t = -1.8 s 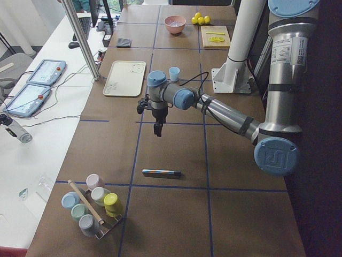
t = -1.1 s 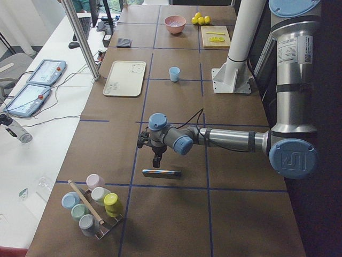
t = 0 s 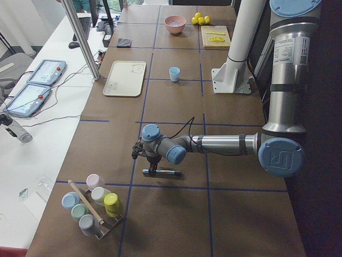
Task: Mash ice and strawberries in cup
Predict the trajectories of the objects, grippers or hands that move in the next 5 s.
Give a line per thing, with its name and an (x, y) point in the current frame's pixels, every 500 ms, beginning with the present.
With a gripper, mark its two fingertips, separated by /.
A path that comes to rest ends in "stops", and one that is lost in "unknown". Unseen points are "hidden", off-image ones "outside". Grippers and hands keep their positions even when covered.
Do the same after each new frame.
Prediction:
steel muddler with black tip: (161, 173) (161, 173) (161, 173) (158, 167) (142, 143) (128, 115) (133, 86) (142, 65) (156, 60) (170, 54) (172, 56)
robot's left gripper: (154, 175)/(158, 163) (153, 178)/(157, 166) (154, 179)/(157, 168) (153, 174)/(155, 170) (137, 152)/(139, 148) (121, 114)/(124, 111) (123, 81)/(127, 79) (139, 62)/(143, 61) (158, 50)/(162, 50) (169, 47)/(173, 46) (171, 49)/(175, 48)

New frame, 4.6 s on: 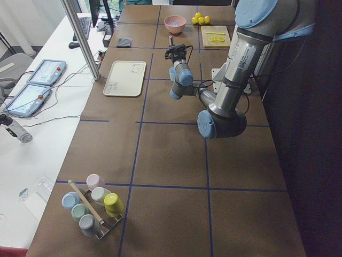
steel muddler with black tip: (172, 54) (172, 57) (173, 60) (173, 63) (173, 62) (173, 62) (170, 56) (167, 50) (162, 66) (156, 88) (151, 110)
robot's left gripper: (170, 47)/(174, 46) (171, 49)/(174, 48) (169, 53)/(173, 52) (171, 57)/(174, 55) (171, 58)/(175, 57) (171, 54)/(174, 53) (168, 46)/(171, 44) (164, 44)/(168, 42) (159, 57)/(162, 56) (154, 82)/(157, 81) (144, 107)/(147, 104)

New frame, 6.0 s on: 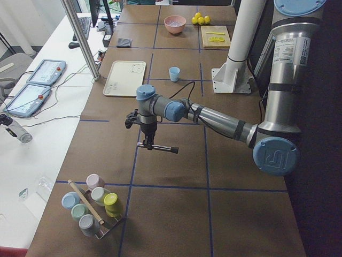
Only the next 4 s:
steel muddler with black tip: (158, 148) (156, 163) (158, 167) (159, 170) stops
robot's left gripper: (150, 150)/(152, 146) (149, 166)/(150, 161) (151, 171)/(152, 167) (153, 172)/(154, 167) (152, 174)/(156, 161) (150, 172)/(155, 157) (141, 190)/(147, 171) (144, 188)/(146, 168) (143, 185)/(146, 165)

